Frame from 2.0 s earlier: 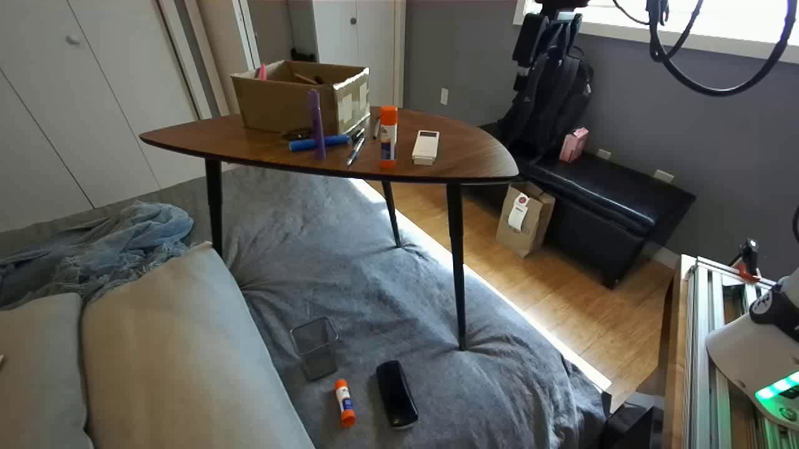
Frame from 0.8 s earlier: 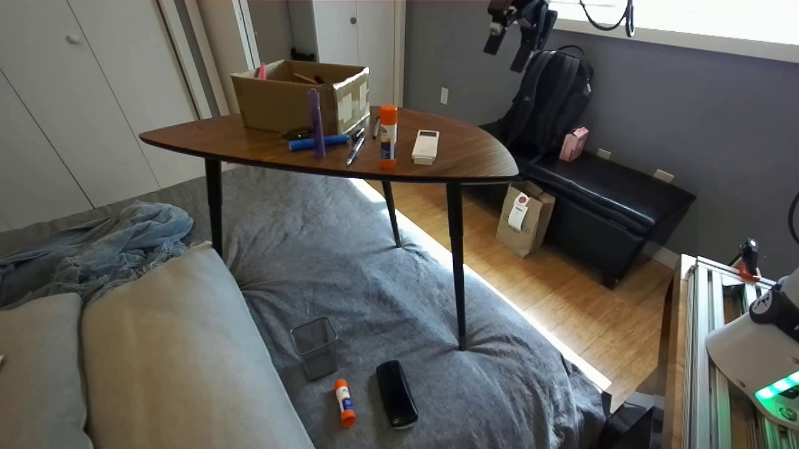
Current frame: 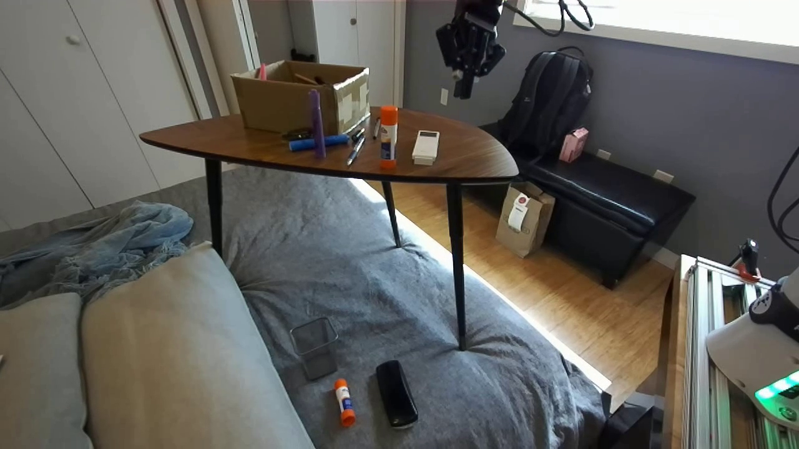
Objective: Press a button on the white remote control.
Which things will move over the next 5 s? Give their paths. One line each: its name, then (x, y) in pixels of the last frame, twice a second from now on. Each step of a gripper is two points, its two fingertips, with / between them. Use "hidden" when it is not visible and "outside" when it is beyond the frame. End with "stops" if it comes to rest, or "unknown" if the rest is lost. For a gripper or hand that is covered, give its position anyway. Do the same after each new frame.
gripper: (466, 99)/(460, 97) (451, 110)/(451, 110) (451, 112)/(451, 112) (450, 116)/(450, 116) (443, 132)/(443, 132) (437, 135)/(437, 134) (431, 135)/(431, 135) (428, 139)/(428, 139) (427, 142)/(427, 142) (427, 138)/(426, 138) (430, 133)/(429, 133)

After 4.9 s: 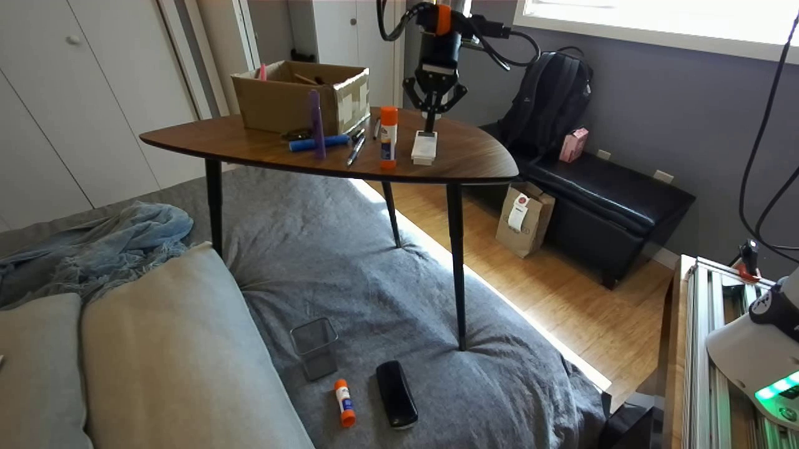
gripper: (429, 133)/(429, 133) (428, 134)/(427, 134) (428, 138)/(428, 138) (428, 140)/(428, 139) (427, 125)/(427, 125) (445, 101)/(424, 101) (469, 99)/(425, 108) (461, 116)/(415, 123) (509, 136)/(457, 150) (563, 103)/(507, 129) (564, 103)/(509, 129)

